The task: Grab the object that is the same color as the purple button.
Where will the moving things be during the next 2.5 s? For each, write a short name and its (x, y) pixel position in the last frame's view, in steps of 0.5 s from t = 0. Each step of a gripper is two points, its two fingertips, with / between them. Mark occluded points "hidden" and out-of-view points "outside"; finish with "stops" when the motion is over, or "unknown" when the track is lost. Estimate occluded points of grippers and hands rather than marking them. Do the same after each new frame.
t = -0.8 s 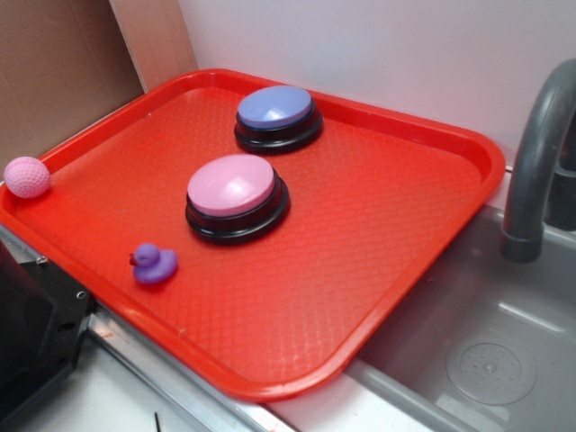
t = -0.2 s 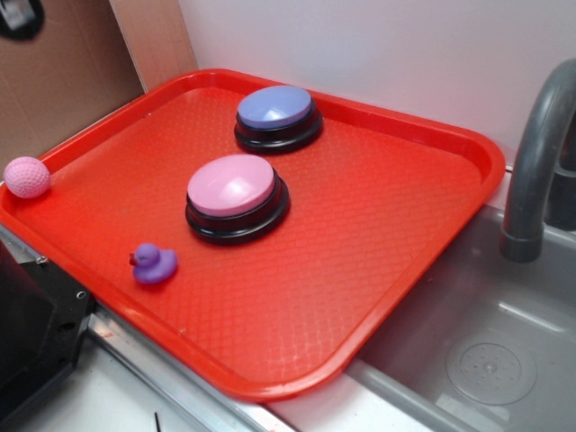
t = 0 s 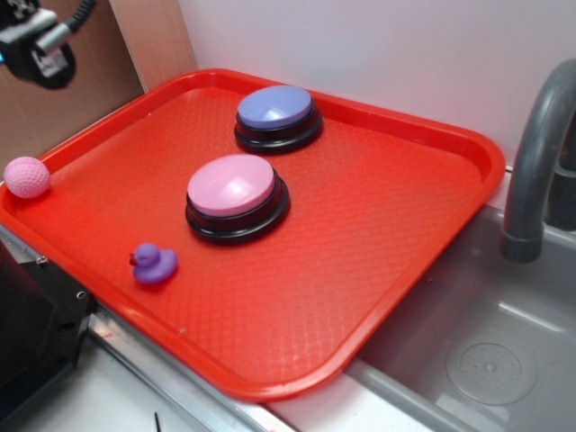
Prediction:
purple rubber duck: (153, 265) (153, 265) (153, 265) (153, 265) (152, 268) (136, 223)
robot's right gripper: (22, 62)/(69, 80) (126, 170)/(179, 190) (121, 236)/(170, 263) (125, 249)/(169, 280) (169, 263)/(207, 290) (161, 223)/(188, 244)

